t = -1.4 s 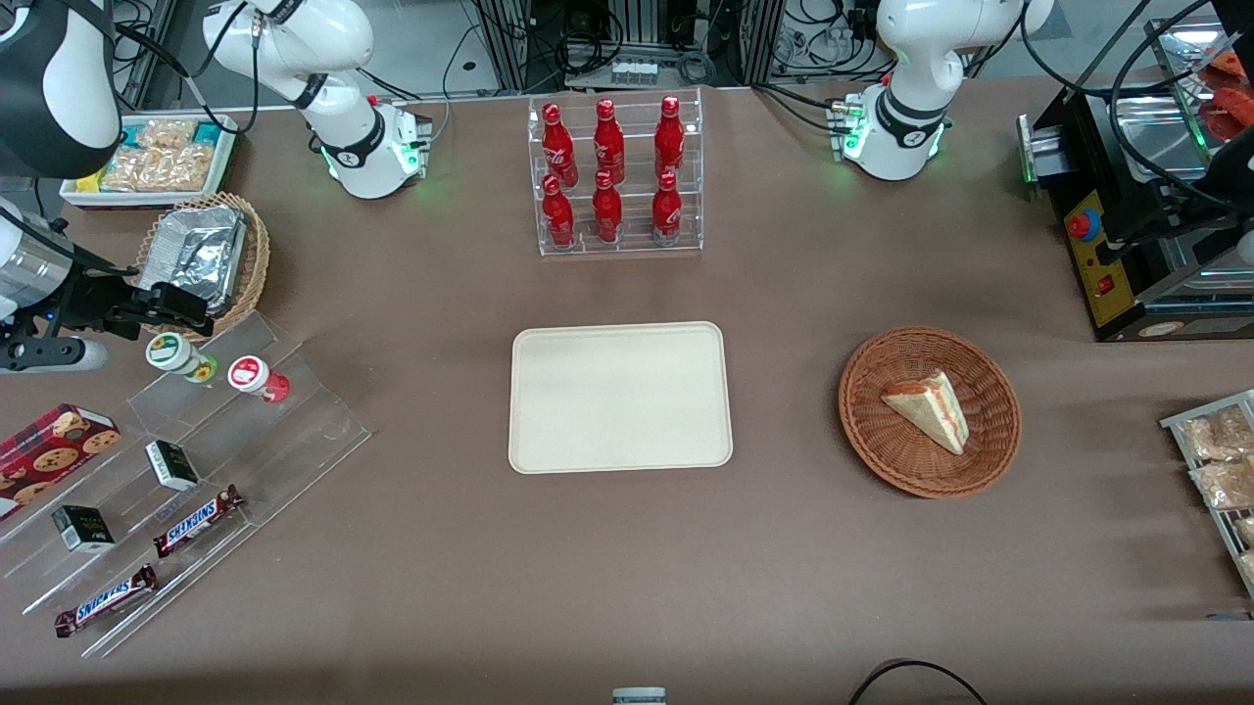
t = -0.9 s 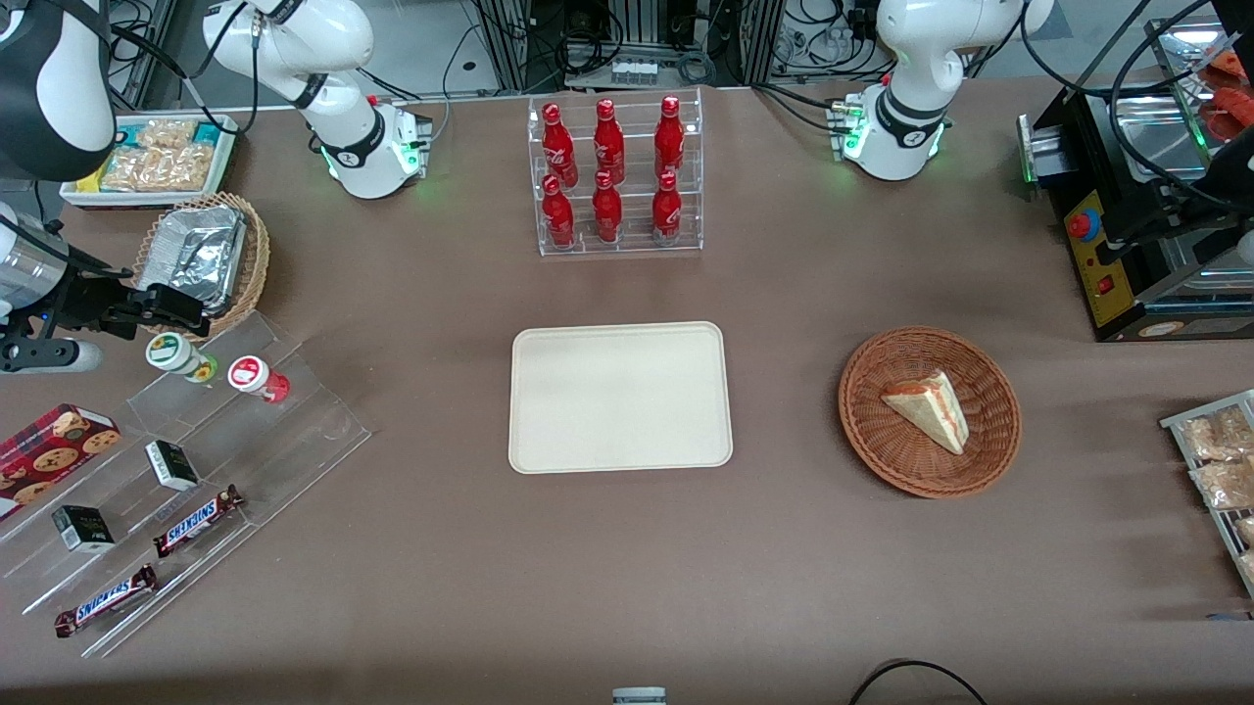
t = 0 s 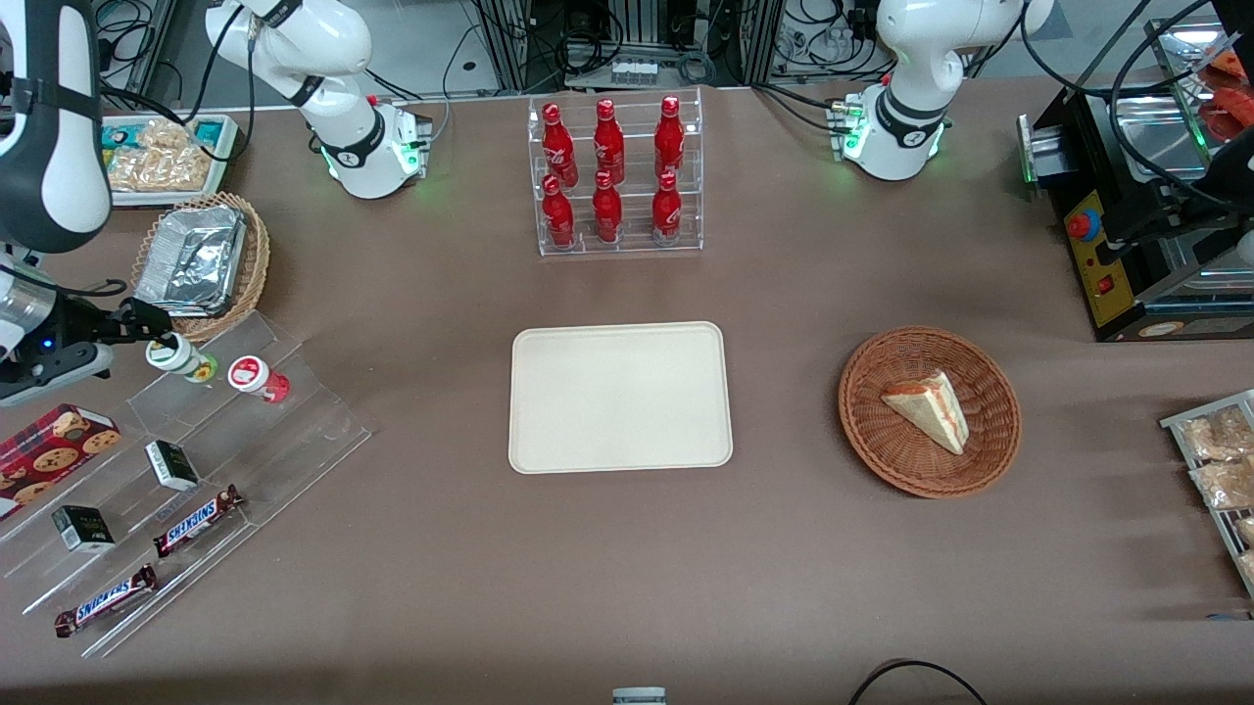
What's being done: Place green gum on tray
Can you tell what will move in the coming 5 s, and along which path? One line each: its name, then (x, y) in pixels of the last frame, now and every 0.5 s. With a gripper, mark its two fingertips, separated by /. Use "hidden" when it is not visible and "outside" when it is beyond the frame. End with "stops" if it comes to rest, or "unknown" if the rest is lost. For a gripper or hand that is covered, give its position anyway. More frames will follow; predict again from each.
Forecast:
green gum bottle with white lid: (180, 356) (180, 356) (180, 356) (180, 356) (180, 356) (180, 356) (176, 355) (158, 351) (210, 344) (329, 327) (460, 321)
gripper: (109, 372)/(172, 345) (118, 373)/(179, 342) (128, 371)/(187, 340) (131, 372)/(188, 342) (134, 373)/(190, 344) (145, 375)/(193, 350) (159, 370)/(192, 352) (132, 366)/(167, 345) (178, 358)/(214, 337) (306, 338)/(343, 322) (436, 325)/(474, 315)

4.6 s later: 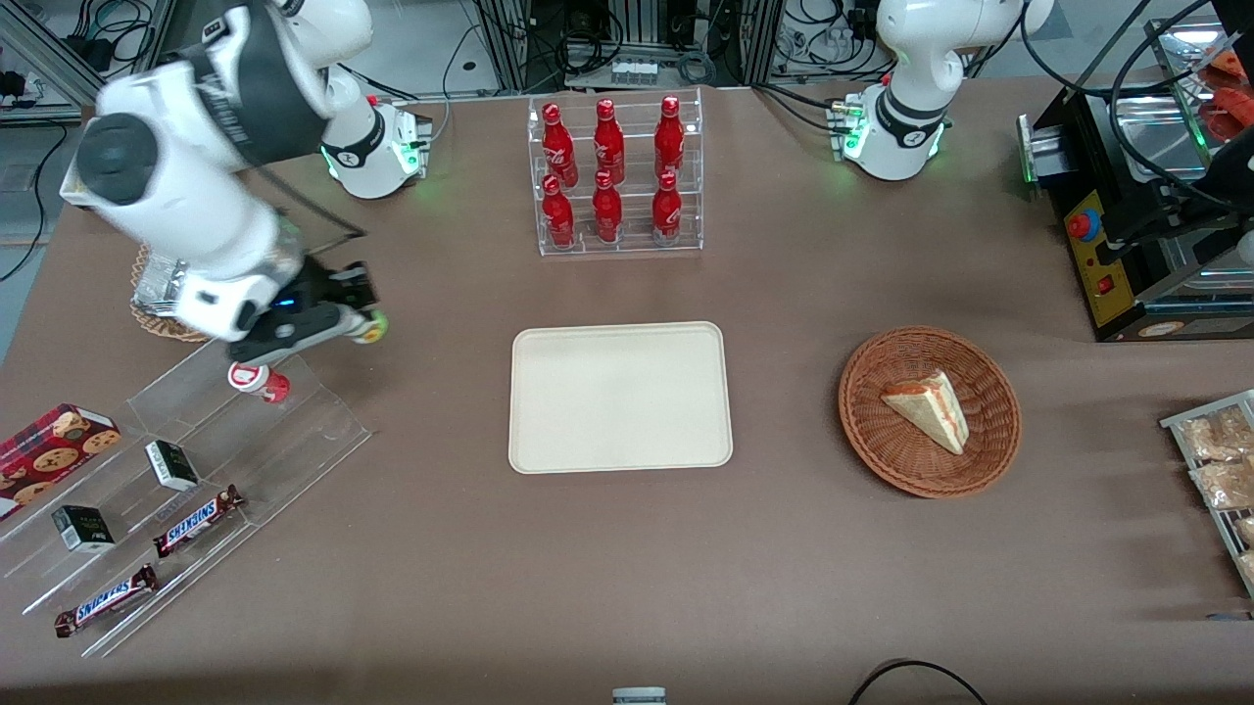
green gum bottle with white lid: (355, 323) (468, 321) hidden (609, 364) (615, 374) (615, 374) hidden (615, 374) stops
gripper: (332, 332)/(370, 317) (463, 327)/(500, 318) (551, 348)/(586, 344) (591, 367)/(623, 366) (602, 378)/(633, 377) (595, 379)/(635, 378) (578, 391)/(632, 392) (507, 351)/(569, 350) (370, 309)/(439, 306) (235, 316)/(306, 314) (144, 318)/(214, 319)

